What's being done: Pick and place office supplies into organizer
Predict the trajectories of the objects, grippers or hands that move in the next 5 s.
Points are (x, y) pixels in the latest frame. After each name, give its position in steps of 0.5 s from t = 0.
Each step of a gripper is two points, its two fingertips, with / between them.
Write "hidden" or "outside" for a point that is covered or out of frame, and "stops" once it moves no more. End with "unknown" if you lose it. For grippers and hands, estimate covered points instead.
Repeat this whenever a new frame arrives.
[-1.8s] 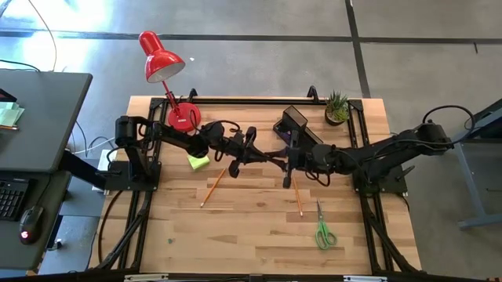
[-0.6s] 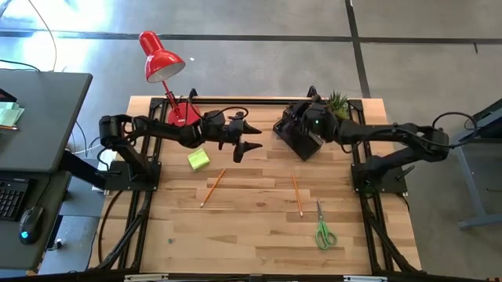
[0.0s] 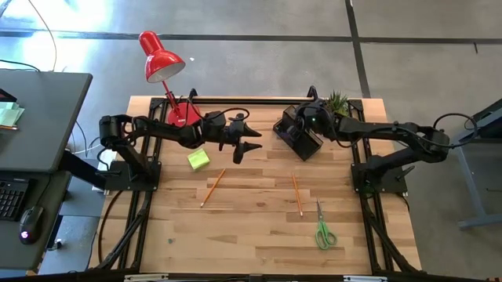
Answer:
robot's left gripper: (261, 136)/(262, 145) (261, 136)/(262, 146) (261, 137)/(261, 146) (261, 138)/(261, 147) (254, 142)/(255, 151) (223, 160)/(226, 169) (203, 164)/(205, 172) (182, 204)/(183, 211) (171, 229)/(172, 236) (172, 235)/(174, 242) (166, 239)/(168, 246)
robot's right gripper: (291, 114)/(294, 112) (292, 111)/(299, 105) (288, 118)/(293, 114) (285, 123)/(289, 118) (292, 162)/(295, 156) (292, 162)/(296, 156) (285, 162)/(288, 155) (278, 158)/(280, 151) (273, 160)/(274, 153) (270, 156)/(272, 150) (269, 155)/(270, 148)

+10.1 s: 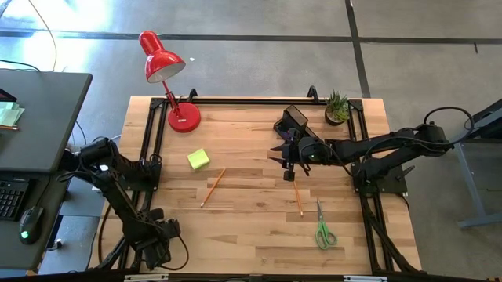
robot's left gripper: (165, 234)/(166, 242) (169, 232)/(170, 240) (168, 234)/(169, 240) (167, 236)/(167, 239) (167, 236)/(167, 239) (181, 228)/(181, 231) (223, 182)/(223, 185) (261, 162)/(261, 165) (276, 130)/(276, 133) (288, 125)/(288, 128) (290, 123)/(290, 126)
robot's right gripper: (269, 157)/(270, 150) (269, 157)/(270, 150) (269, 157)/(270, 150) (269, 157)/(270, 150) (269, 156)/(270, 149) (268, 155)/(269, 148) (273, 155)/(275, 149) (288, 161)/(290, 155) (290, 167)/(291, 161) (291, 175)/(292, 168) (295, 184)/(295, 177)

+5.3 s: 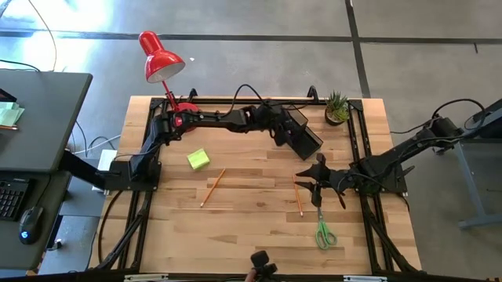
robot's left gripper: (287, 120)/(289, 123) (283, 116)/(286, 125) (274, 135)/(275, 142) (250, 173)/(251, 178) (243, 193)/(244, 198) (239, 204)/(239, 209) (238, 204)/(239, 209) (238, 202)/(239, 207) (238, 203)/(239, 209) (238, 210)/(239, 215) (236, 209)/(238, 214)
robot's right gripper: (295, 182)/(296, 176) (295, 182)/(296, 176) (294, 189)/(295, 183) (282, 213)/(280, 206) (272, 233)/(268, 227) (268, 253)/(263, 248) (268, 259)/(263, 253) stops

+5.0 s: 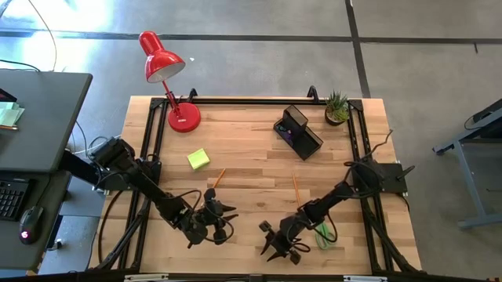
robot's right gripper: (267, 261)/(262, 256) (265, 262)/(261, 256) (264, 268)/(259, 263) (265, 268)/(259, 263) (264, 267)/(258, 262) (259, 261)/(258, 260) (256, 252)/(256, 252) (257, 223)/(256, 223) (260, 210)/(260, 210) (258, 214)/(258, 212) (258, 219)/(254, 209)

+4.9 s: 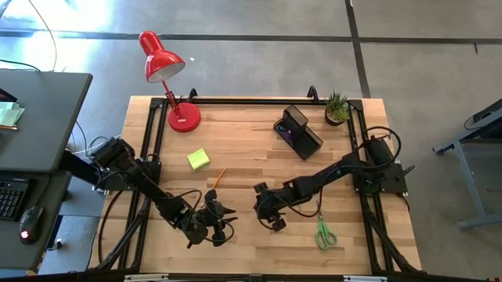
robot's right gripper: (258, 219)/(254, 209) (260, 216)/(257, 211) (258, 217)/(255, 212) (258, 217)/(255, 211) (260, 217)/(257, 212) (263, 217)/(260, 212) (263, 216)/(260, 211) (262, 214)/(260, 211) (262, 203)/(261, 200) (271, 148)/(271, 145) (281, 127)/(282, 124)

